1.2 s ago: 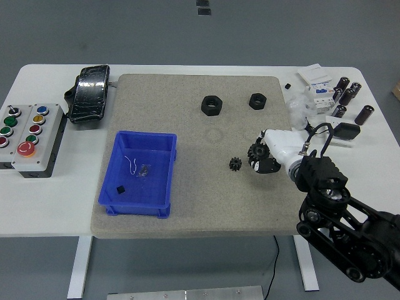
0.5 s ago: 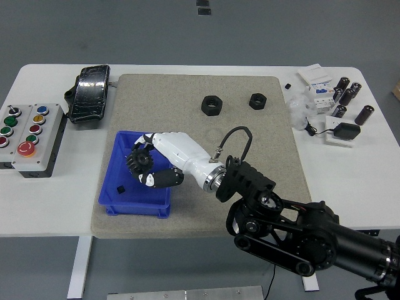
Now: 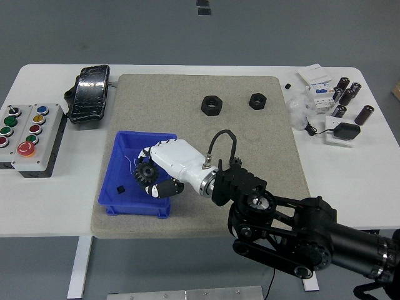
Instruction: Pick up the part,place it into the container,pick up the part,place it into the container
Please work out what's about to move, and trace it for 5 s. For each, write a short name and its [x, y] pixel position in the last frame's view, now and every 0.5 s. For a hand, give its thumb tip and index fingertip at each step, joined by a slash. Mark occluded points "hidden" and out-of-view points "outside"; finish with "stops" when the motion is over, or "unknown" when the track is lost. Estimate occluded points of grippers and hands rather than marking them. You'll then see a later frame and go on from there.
large black gear: [146, 173] [142, 181] [121, 198] stops
small black gear: [236, 164] [236, 164] hidden [236, 164] [236, 164] [233, 161] [201, 153] [150, 158] [126, 181] stops
white and black five-fingered robot hand: [146, 187]/[139, 161] [146, 190]/[140, 160] [160, 178]/[159, 136] [219, 159]/[225, 125] [228, 174]/[233, 148] [229, 169]/[232, 152] [200, 163]/[200, 144] [155, 168]/[153, 137] [152, 171]/[151, 127] [214, 130]/[220, 108] [254, 131]/[257, 118]

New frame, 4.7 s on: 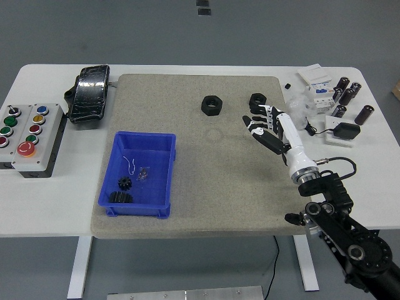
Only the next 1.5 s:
white and black five-fingered robot hand: [244, 118]/[251, 107] [261, 140]/[261, 126] [256, 142]/[256, 133] [274, 140]/[273, 130]

